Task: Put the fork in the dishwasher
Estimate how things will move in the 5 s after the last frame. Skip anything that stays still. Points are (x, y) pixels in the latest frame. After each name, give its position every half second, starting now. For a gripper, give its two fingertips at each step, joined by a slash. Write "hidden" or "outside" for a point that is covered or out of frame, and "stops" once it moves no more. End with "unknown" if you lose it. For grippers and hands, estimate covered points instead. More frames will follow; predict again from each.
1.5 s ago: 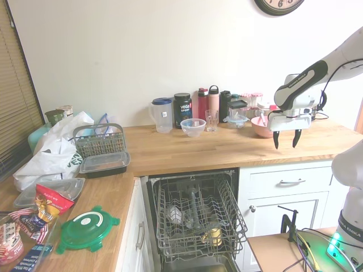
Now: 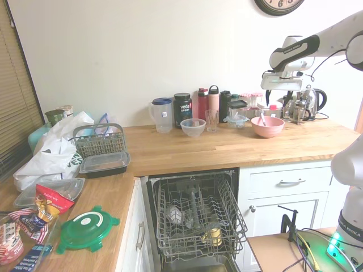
silver fork: (264, 124) (264, 124) (264, 124) (264, 124) (264, 124) (265, 124) (266, 124) (269, 115) (266, 99) (254, 116) (239, 144)
robot gripper: (268, 106)/(284, 107) (260, 116)/(275, 117) (258, 123)/(273, 123) (259, 124)/(272, 125) (261, 125)/(270, 126) (264, 126)/(268, 126) (265, 126)/(267, 126) (268, 116)/(270, 116) (265, 99)/(267, 99) (253, 115)/(255, 114) (238, 142)/(240, 140)

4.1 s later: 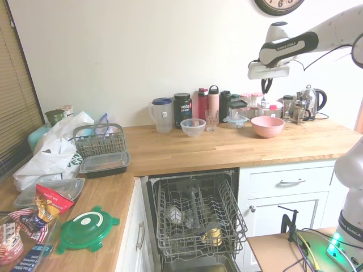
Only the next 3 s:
silver fork: (264, 95) (250, 124) (236, 148) (223, 165) (209, 184) (213, 193) (216, 195)
robot gripper: (264, 94)/(266, 94) (249, 122)/(251, 121) (234, 146)/(237, 145) (221, 164)/(223, 162) (206, 181)/(208, 180) (209, 192)/(211, 190) (212, 193)/(214, 191)

